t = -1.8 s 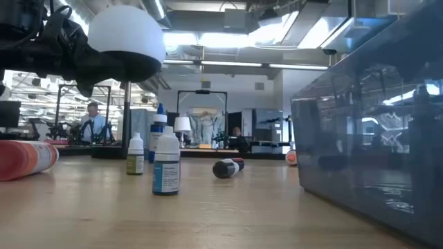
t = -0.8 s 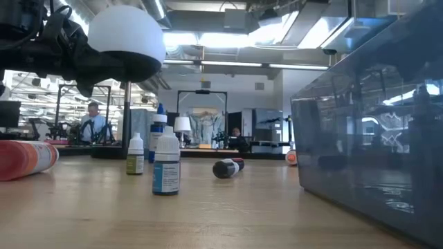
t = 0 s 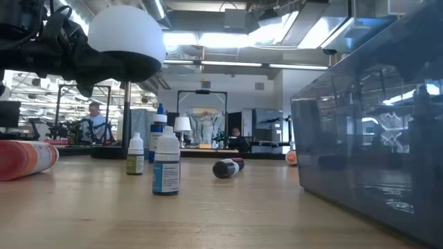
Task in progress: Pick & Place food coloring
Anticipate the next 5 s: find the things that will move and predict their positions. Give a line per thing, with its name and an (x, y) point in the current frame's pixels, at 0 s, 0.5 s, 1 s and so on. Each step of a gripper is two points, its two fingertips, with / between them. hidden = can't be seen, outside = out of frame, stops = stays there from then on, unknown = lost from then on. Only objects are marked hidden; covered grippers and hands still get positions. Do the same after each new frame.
robot's right gripper: (362, 59)/(357, 63) (362, 59)/(357, 63) (360, 59)/(355, 63) (360, 59)/(355, 63) (358, 55)/(353, 58) (363, 41)/(349, 55) outside/(357, 14) (395, 15)/(377, 35) outside outside outside

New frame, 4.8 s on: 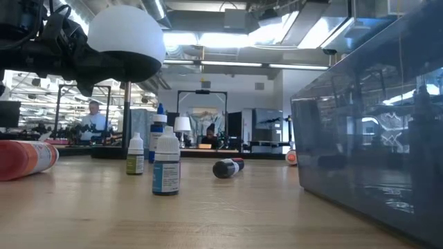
red food coloring bottle: hidden hidden hidden hidden hidden hidden hidden (421, 3) (399, 14) (399, 57) (399, 108)
robot's right gripper: outside outside outside outside outside outside outside outside outside (431, 14)/(392, 28) (426, 67)/(392, 71)

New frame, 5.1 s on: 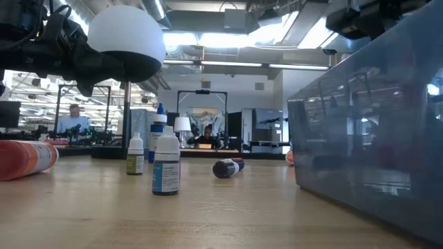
red food coloring bottle: (399, 118) (400, 135) (398, 138) (396, 140) stops
dark food coloring bottle: (424, 137) (424, 137) (424, 137) (424, 137) (424, 137) (424, 137) (424, 137) (424, 137) (424, 137) (424, 137) (404, 110)
robot's right gripper: (428, 77)/(394, 79) (439, 94)/(396, 95) outside/(388, 94) (420, 74)/(367, 73) outside (438, 46)/(396, 55) (442, 91)/(405, 93) (442, 96)/(406, 100) outside/(412, 103) (437, 100)/(418, 102) (418, 49)/(400, 56)

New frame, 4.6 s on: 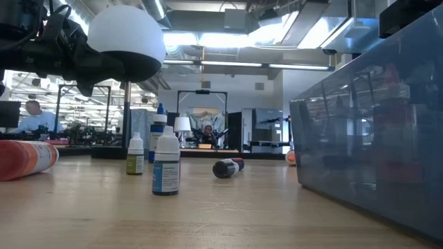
dark food coloring bottle: (424, 137) (399, 103) (374, 70) (359, 61) (358, 90) (358, 120) (357, 139) stops
robot's right gripper: (437, 100)/(418, 102) (403, 15)/(386, 26) outside (379, 31)/(351, 38) (369, 62)/(344, 63) (375, 86)/(350, 84) (383, 91)/(351, 89) (363, 90)/(337, 84) (376, 13)/(350, 16) (338, 56)/(327, 52) (312, 77)/(302, 77)

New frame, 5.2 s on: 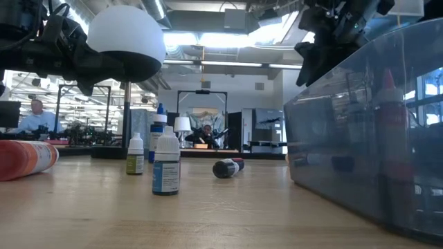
orange food coloring bottle: (293, 158) (293, 158) (293, 158) (293, 158) (293, 158) (293, 158) (294, 158) (296, 158) (291, 156) (264, 86) (271, 82)
robot's right gripper: (308, 78)/(299, 77) (308, 78)/(299, 77) (307, 77)/(298, 76) (304, 73)/(293, 74) (310, 76)/(298, 77) (308, 122)/(291, 117) (308, 150)/(288, 141) (303, 157)/(287, 148) (291, 149)/(283, 143) (252, 53)/(251, 54) (265, 57)/(265, 59)

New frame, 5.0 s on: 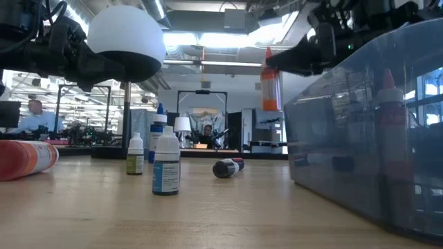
orange food coloring bottle: (271, 82) (261, 119) (255, 133) (256, 138) stops
robot's right gripper: (265, 57)/(265, 59) (252, 89)/(253, 90) (250, 106)/(251, 107) (250, 111)/(251, 112) (250, 112)/(252, 112) (249, 85)/(252, 89) (261, 75)/(266, 75) (261, 57)/(256, 63) (254, 102)/(250, 101) (256, 117)/(252, 117) (255, 115)/(252, 114)

